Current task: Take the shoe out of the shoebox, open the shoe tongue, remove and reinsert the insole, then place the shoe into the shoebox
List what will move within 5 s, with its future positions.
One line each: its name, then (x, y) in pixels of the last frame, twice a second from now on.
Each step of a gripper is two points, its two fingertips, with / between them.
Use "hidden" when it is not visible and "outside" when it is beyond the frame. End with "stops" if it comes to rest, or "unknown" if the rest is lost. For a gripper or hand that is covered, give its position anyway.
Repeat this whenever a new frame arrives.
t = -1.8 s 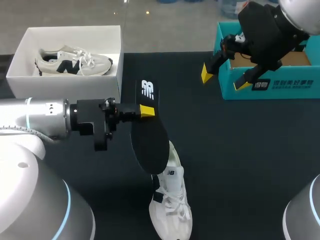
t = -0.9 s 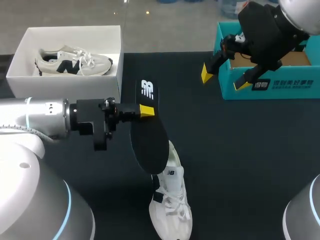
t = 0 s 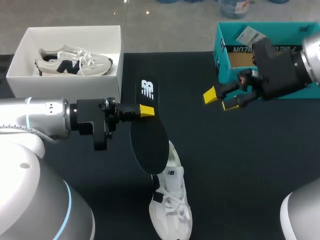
black insole: (149, 128) (149, 128) (149, 128) (149, 128) (149, 128) (149, 128) (149, 128) (149, 128) (149, 127) (158, 123) (168, 119)
robot's left gripper: (153, 112)/(153, 113) (153, 112)/(153, 113) (153, 112)/(153, 113) (153, 112)/(153, 113) (153, 112)/(153, 113) (153, 112)/(153, 113) (153, 112)/(153, 113) (153, 112)/(153, 113) (153, 112)/(153, 113) (156, 111)/(154, 117) (146, 106)/(139, 128)
robot's right gripper: (206, 101)/(222, 106) (203, 98)/(212, 107) (178, 110)/(188, 117) (167, 122)/(177, 126) (161, 120)/(168, 123) (154, 120)/(160, 124) (152, 126)/(157, 129) (156, 127)/(157, 127) (157, 125)/(157, 125) (165, 122)/(165, 122) (177, 118)/(177, 118)

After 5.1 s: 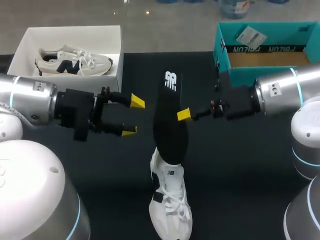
black insole: (170, 119) (171, 118) (171, 118) (171, 118) (171, 118) (171, 118) (171, 118) (171, 118) (171, 110) (169, 114) (166, 124)
robot's left gripper: (143, 106)/(136, 128) (139, 106)/(133, 129) (140, 106)/(133, 129) (133, 101)/(125, 126) (125, 108)/(112, 136) (110, 120)/(94, 147) (104, 126)/(88, 153) stops
robot's right gripper: (178, 118)/(178, 118) (178, 118)/(179, 118) (178, 118)/(179, 118) (178, 118)/(179, 118) (178, 118)/(179, 118) (178, 118)/(179, 118) (178, 118)/(179, 118) (178, 118)/(178, 118) (179, 111)/(179, 111) (176, 115)/(176, 115) (171, 127)/(171, 127)

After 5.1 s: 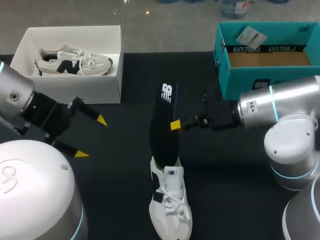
black insole: (165, 126) (167, 130) (165, 141) (165, 153) (165, 161) (166, 162) (166, 163) (166, 165) (166, 170) (167, 175) (167, 176)
robot's right gripper: (171, 127)/(172, 127) (174, 130)/(174, 130) (171, 143)/(171, 143) (169, 159)/(169, 159) (167, 168)/(167, 168) (163, 163)/(169, 163) (166, 155)/(170, 156) (169, 152)/(170, 152) (168, 162)/(168, 162) (165, 172)/(165, 172) (164, 162)/(169, 163)

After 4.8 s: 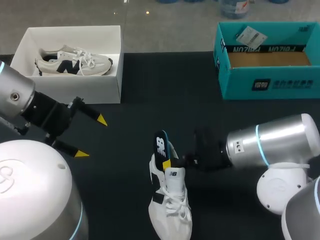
black insole: (167, 176) (167, 176) (167, 178) (168, 184) (168, 186) (169, 186) (169, 186) (169, 187) (169, 189) stops
robot's right gripper: (164, 167)/(168, 168) (165, 156)/(170, 156) (168, 152)/(169, 152) (169, 166)/(169, 166) (167, 169)/(168, 169) (168, 160)/(171, 160) (168, 155)/(171, 155) (170, 156)/(170, 156) (169, 166)/(169, 166) (169, 169)/(170, 169) (165, 157)/(177, 159)

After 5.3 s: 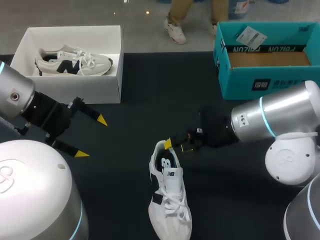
robot's right gripper: (165, 147)/(181, 149) (171, 136)/(190, 140) (169, 132)/(191, 141) (167, 134)/(190, 142) (160, 141)/(184, 148) (161, 153)/(166, 154) (162, 160)/(162, 160) (164, 166)/(164, 166) (164, 176)/(164, 176) (165, 176)/(165, 176) (171, 165)/(171, 165)

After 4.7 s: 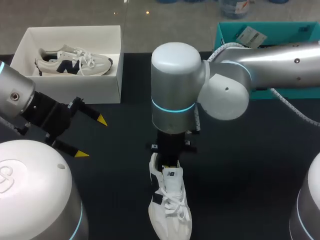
robot's right gripper: (169, 170)/(169, 170) (169, 169)/(169, 169) (166, 178)/(166, 178) (165, 182)/(165, 182) (167, 177)/(167, 177) (170, 173)/(170, 173) (168, 179)/(168, 179) (160, 181)/(172, 182) (155, 181)/(172, 183) (152, 179)/(176, 182) (150, 173)/(178, 175)

